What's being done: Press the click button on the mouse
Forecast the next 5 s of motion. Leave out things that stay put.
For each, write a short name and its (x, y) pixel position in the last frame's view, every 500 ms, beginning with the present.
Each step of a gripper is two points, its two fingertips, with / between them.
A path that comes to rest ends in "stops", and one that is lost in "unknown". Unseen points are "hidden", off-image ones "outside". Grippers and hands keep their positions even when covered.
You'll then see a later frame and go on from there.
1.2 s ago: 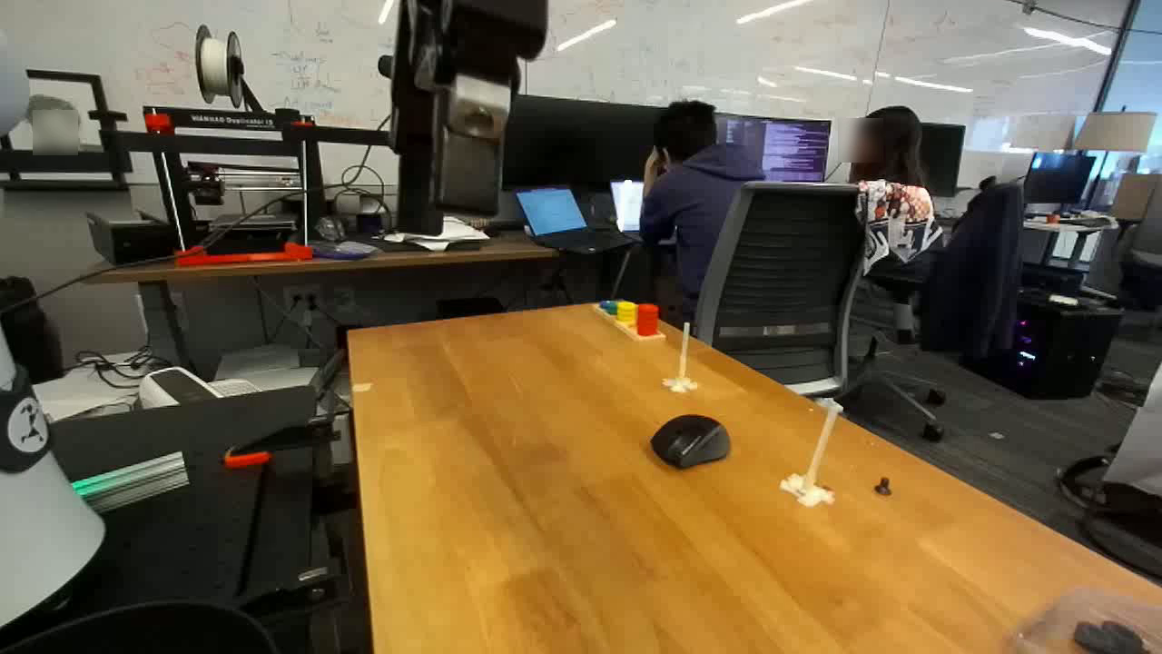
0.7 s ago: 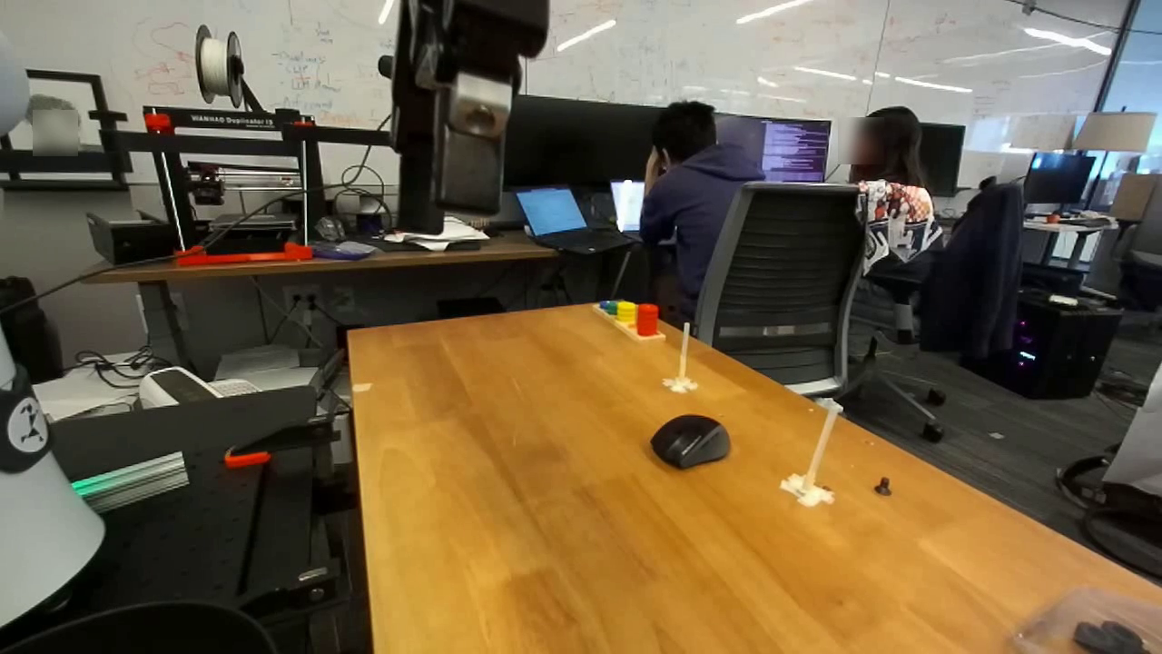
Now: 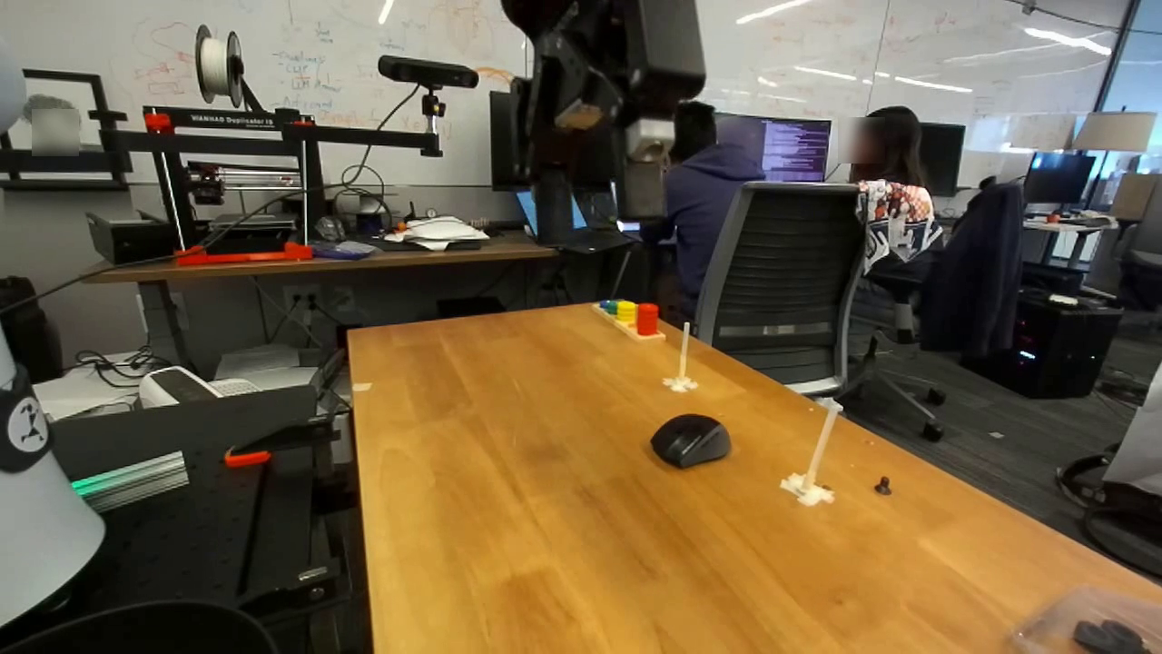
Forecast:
gripper: (644, 224)/(561, 248) (716, 276)/(638, 284) (703, 340)/(675, 338) (657, 383)/(656, 382) (658, 408)/(657, 408) (674, 413)/(673, 413) (677, 418)/(676, 418) (681, 436)/(680, 436) (683, 442)/(682, 442) (681, 452)/(680, 452) (682, 456)/(682, 456)

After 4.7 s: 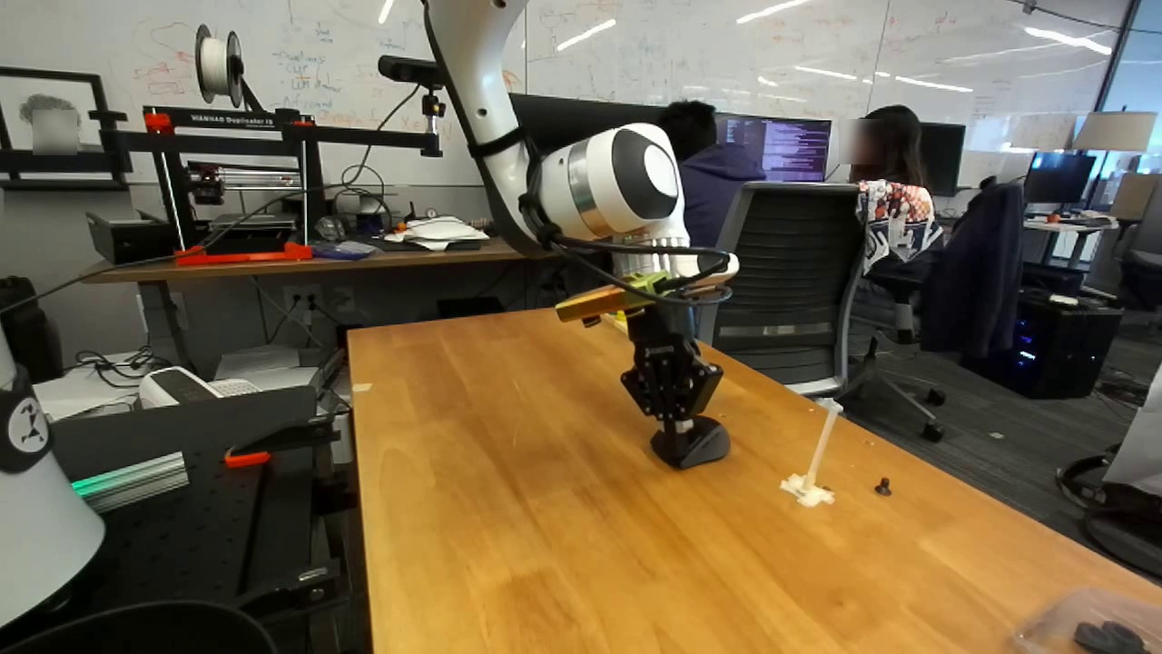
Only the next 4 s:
gripper: (681, 455)/(681, 455) (683, 456)/(682, 456) (684, 457)/(683, 457) (693, 442)/(692, 442) (719, 381)/(719, 381) (701, 321)/(700, 321) (624, 282)/(624, 282) (620, 232)/(614, 231) (729, 160)/(664, 172)

